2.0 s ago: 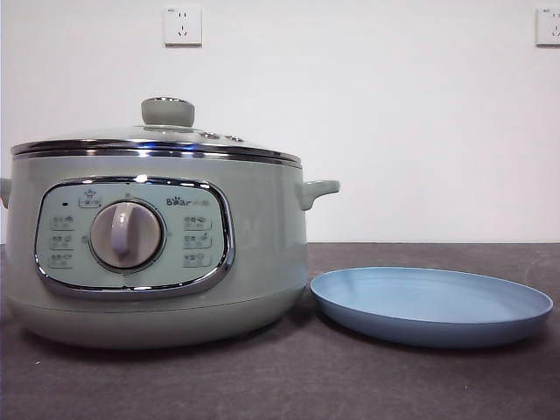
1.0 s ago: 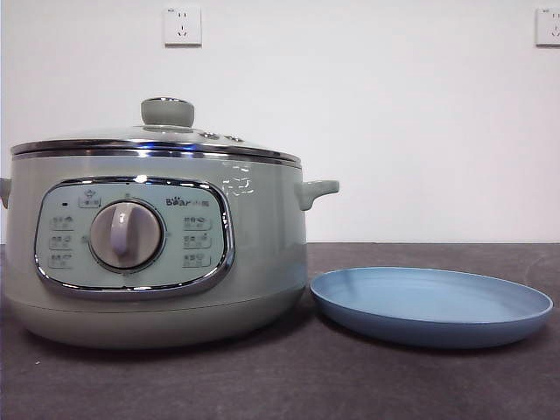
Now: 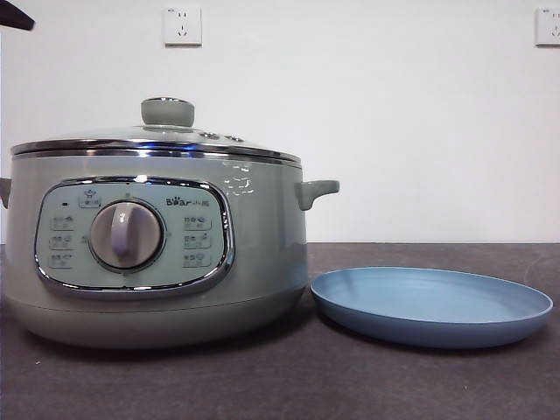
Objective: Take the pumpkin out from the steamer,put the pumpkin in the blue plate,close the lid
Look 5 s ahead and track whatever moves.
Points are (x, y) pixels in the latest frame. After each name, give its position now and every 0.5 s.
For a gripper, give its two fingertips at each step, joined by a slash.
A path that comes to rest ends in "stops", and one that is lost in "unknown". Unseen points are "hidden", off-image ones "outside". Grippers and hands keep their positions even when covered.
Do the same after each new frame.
glass lid with knob: (157, 135) (157, 135) (157, 135) (157, 135) (157, 135) (153, 124) (127, 66) (96, 5) hidden (27, 3) (26, 3)
left gripper: (32, 26)/(87, 0) (91, 50)/(148, 6) (133, 114)/(193, 93) (150, 126)/(205, 107) (153, 127)/(200, 116) (149, 110)/(188, 104) (143, 91)/(182, 84) outside outside outside outside
right gripper: outside outside outside outside outside outside outside (358, 6)/(418, 63) (202, 79)/(271, 121) (135, 180)/(206, 191) (140, 207)/(207, 214)

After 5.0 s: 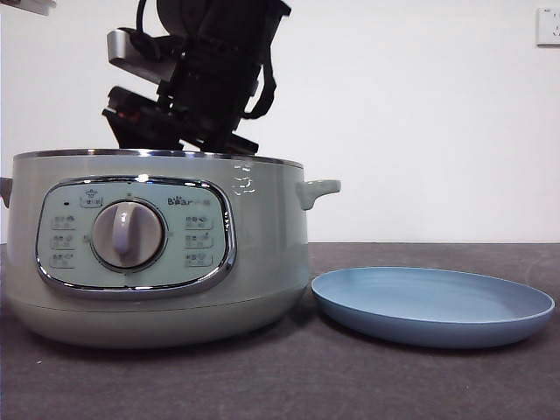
glass lid with knob: (26, 3) hidden (63, 3) (59, 5) (60, 5) (82, 16) (121, 62) (153, 121) (159, 136) stops
orange pumpkin: hidden (371, 51) (434, 178) (441, 254) (444, 281) stops
left gripper: outside outside outside outside outside outside outside (149, 104)/(191, 98) (154, 119)/(198, 110) (150, 102)/(204, 87) outside
right gripper: (140, 208)/(207, 215) (335, 39)/(407, 34) (394, 175)/(469, 161) (399, 251)/(474, 239) (397, 254)/(478, 250) (403, 125)/(488, 140) (424, 29)/(510, 58) (424, 27)/(510, 57) (424, 27)/(510, 57) (436, 21)/(504, 45) (480, 5)/(497, 15)

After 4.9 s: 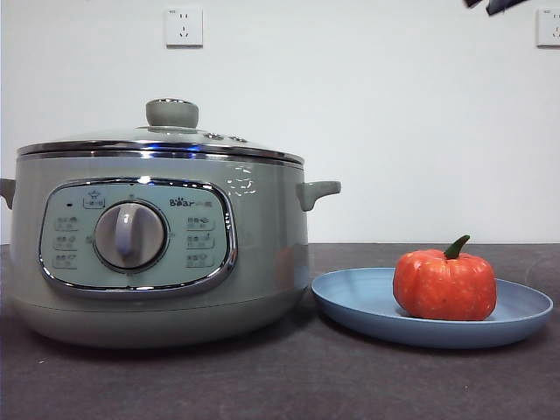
right gripper: (468, 6)/(489, 13) (509, 1)/(518, 21) (519, 0)/(527, 31) (520, 0)/(530, 41) (521, 0)/(530, 43) (521, 0)/(530, 43) (521, 0)/(530, 43) (522, 0)/(532, 44) outside outside outside

